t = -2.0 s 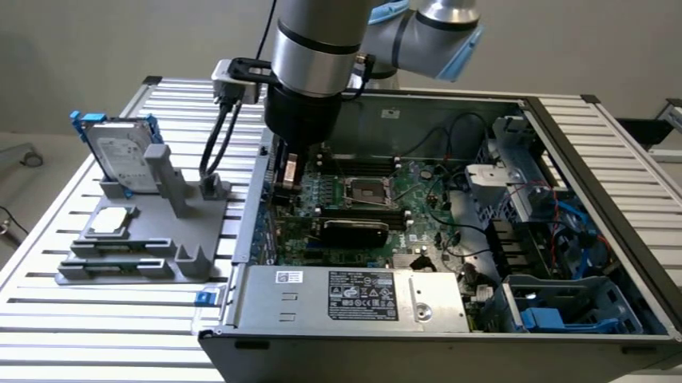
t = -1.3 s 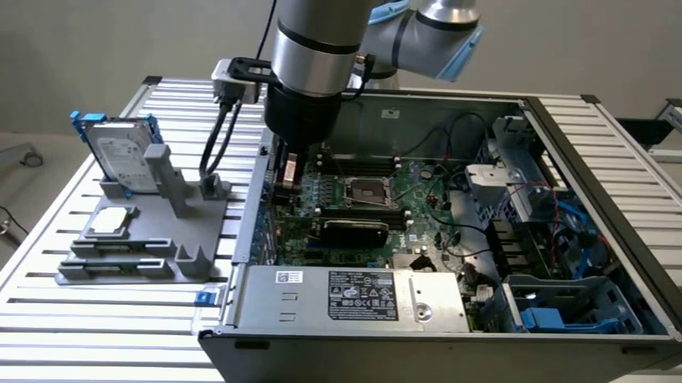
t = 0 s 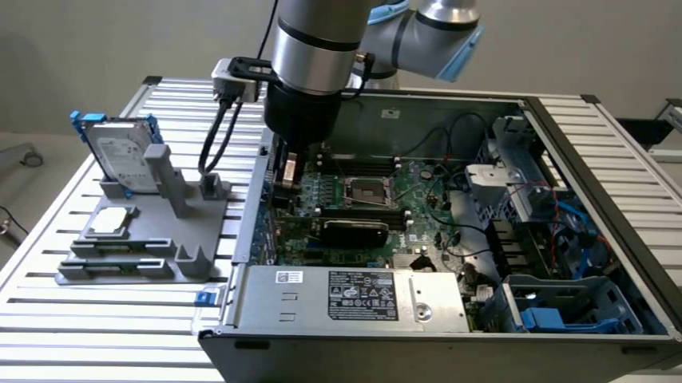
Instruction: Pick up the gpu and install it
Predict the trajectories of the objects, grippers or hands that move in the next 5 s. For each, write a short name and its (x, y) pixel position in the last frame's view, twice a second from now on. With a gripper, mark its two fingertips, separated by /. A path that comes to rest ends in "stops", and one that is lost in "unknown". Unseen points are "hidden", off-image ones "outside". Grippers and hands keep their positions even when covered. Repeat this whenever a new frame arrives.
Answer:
gripper: (281, 205)/(281, 205) (281, 202)/(281, 203) (281, 202)/(281, 203) (281, 203)/(281, 203) (281, 202)/(281, 203) (281, 203)/(281, 203) (281, 204)/(281, 204) (282, 204)/(282, 204) (282, 204)/(282, 204) (290, 203)/(290, 203) (300, 201)/(300, 202)

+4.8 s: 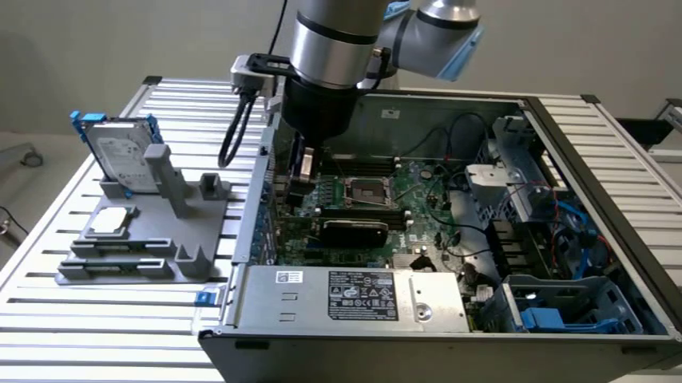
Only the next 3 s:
gripper: (296, 202)/(296, 202) (306, 201)/(306, 202) (317, 202)/(317, 202) (325, 202)/(325, 202) stops

